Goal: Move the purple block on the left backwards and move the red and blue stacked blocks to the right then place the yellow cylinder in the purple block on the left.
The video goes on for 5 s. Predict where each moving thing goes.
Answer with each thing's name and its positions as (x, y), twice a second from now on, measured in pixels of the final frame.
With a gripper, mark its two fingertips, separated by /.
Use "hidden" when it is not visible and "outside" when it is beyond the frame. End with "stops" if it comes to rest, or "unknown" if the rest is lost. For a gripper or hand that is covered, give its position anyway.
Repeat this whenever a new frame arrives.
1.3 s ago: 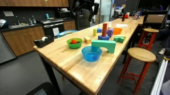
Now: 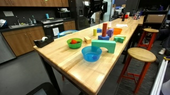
gripper: (101, 20)/(90, 24) (109, 16)/(99, 19) (117, 15)/(107, 17) (124, 18)/(115, 19) (125, 22)/(115, 23) (126, 21)/(115, 23) (126, 18)/(114, 20) (120, 19)/(109, 19) (120, 25)/(110, 23) (117, 29)/(108, 28) (116, 30)/(107, 28)

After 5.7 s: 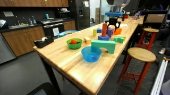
purple block with hole: (110, 33) (110, 33) (106, 31) (101, 29) (97, 32) (92, 36) stops
gripper: (115, 32)/(107, 31) (112, 33)/(109, 32) (108, 29)/(105, 28) (103, 25)/(100, 24) (108, 32)/(102, 28) (115, 35)/(108, 30) (116, 29)/(109, 24) (118, 18)/(110, 15) (114, 12)/(105, 11) (111, 12)/(103, 14) (111, 13)/(103, 15)

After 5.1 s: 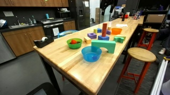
red cylinder: (104, 30) (104, 30) (104, 30) (104, 30) (104, 30) (104, 30) (104, 30) (104, 30) (104, 30) (106, 28) (110, 27)
blue block with hole: (104, 38) (104, 38) (104, 38) (104, 38) (104, 38) (104, 38) (104, 38) (103, 38) (104, 38) (106, 37) (109, 36)
gripper: (110, 13)/(103, 15) (107, 14)/(100, 17) (105, 16)/(98, 19) (106, 20)/(99, 22) (107, 21)/(100, 23) (108, 22)/(101, 24) (108, 23)/(101, 25) (106, 25)/(102, 26) (105, 25)/(103, 25) (108, 23)/(106, 23) (112, 22)/(109, 22)

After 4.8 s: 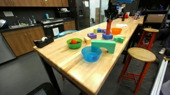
red cylinder: (109, 27) (112, 27) (115, 27) (116, 28) stops
blue block with hole: (108, 36) (111, 36) (113, 35) stops
gripper: (111, 22)/(108, 22) (115, 22)/(112, 22) (118, 22)/(115, 21) (120, 21)/(115, 21) (119, 15)/(112, 15) (109, 13)/(103, 13) (101, 18)/(95, 19) (99, 22)/(93, 24) (99, 24)/(94, 26) (99, 25)/(93, 27) (99, 25)/(93, 27)

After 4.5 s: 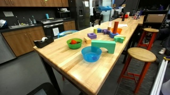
yellow cylinder: (95, 32) (95, 32) (95, 32) (95, 32) (95, 32) (95, 32) (95, 32) (95, 32) (96, 32) (96, 32) (98, 27)
gripper: (99, 25)/(93, 27) (99, 25)/(93, 27) (99, 26)/(93, 27) (98, 28)/(92, 29) (97, 28)/(91, 30) (98, 29)/(92, 30) (98, 29)/(92, 30) (98, 30)/(92, 31) (97, 31)/(94, 32) (97, 31)/(94, 32) (100, 26)/(98, 27)

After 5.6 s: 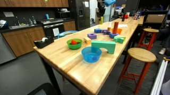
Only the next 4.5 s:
yellow cylinder: (101, 20) (101, 19) (99, 22) (98, 25) (97, 25) (95, 27) (94, 29) (93, 30) stops
gripper: (102, 19)/(100, 20) (101, 18)/(100, 19) (99, 20)/(98, 21) (98, 24)/(97, 25) (97, 23)/(96, 24) (95, 26)/(95, 27) (94, 28)/(94, 29) (92, 28)/(92, 29) stops

